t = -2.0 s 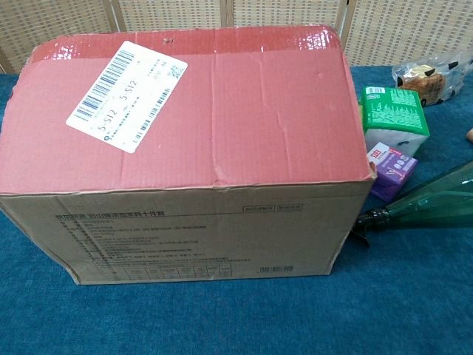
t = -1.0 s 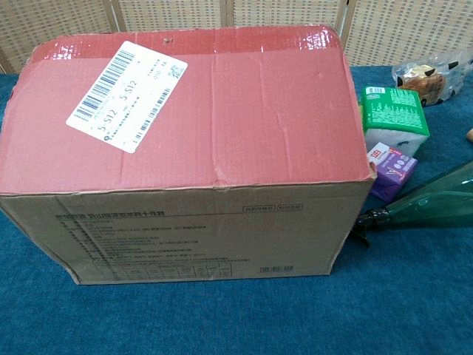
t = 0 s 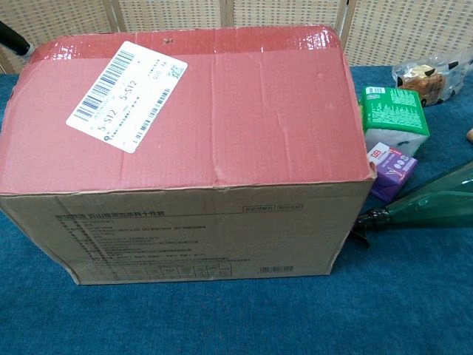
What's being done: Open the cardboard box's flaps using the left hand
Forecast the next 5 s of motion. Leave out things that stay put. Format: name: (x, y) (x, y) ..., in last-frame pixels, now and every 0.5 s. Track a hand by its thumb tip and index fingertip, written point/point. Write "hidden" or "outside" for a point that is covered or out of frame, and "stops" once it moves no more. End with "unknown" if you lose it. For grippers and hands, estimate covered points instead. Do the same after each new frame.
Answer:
left robot hand: (64, 72)/(85, 0) (75, 50)/(100, 0) outside outside outside outside (58, 47)/(85, 0) outside outside outside outside

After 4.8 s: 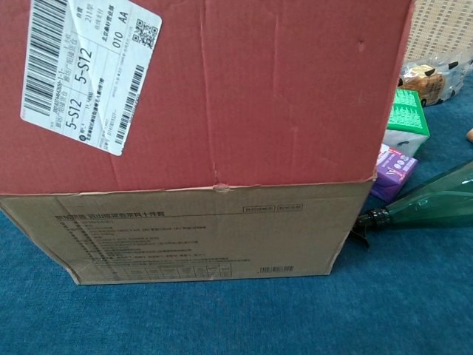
left robot hand: outside outside outside (98, 92)/(134, 7) (162, 95)/(181, 7) (188, 104)/(242, 9) (201, 86)/(261, 2) (231, 11)/(296, 0) outside (327, 4)/(377, 0) (229, 92)/(287, 15)

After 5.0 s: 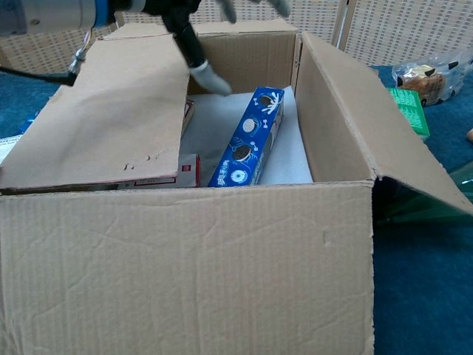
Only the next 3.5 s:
cardboard box with red flaps: (186, 155) (186, 155) (186, 155) (178, 155) (171, 157) stops
left robot hand: (229, 92)/(287, 15) (217, 98)/(273, 22) (228, 110)/(281, 40) (204, 92)/(245, 47) (152, 34)/(189, 9) outside outside outside

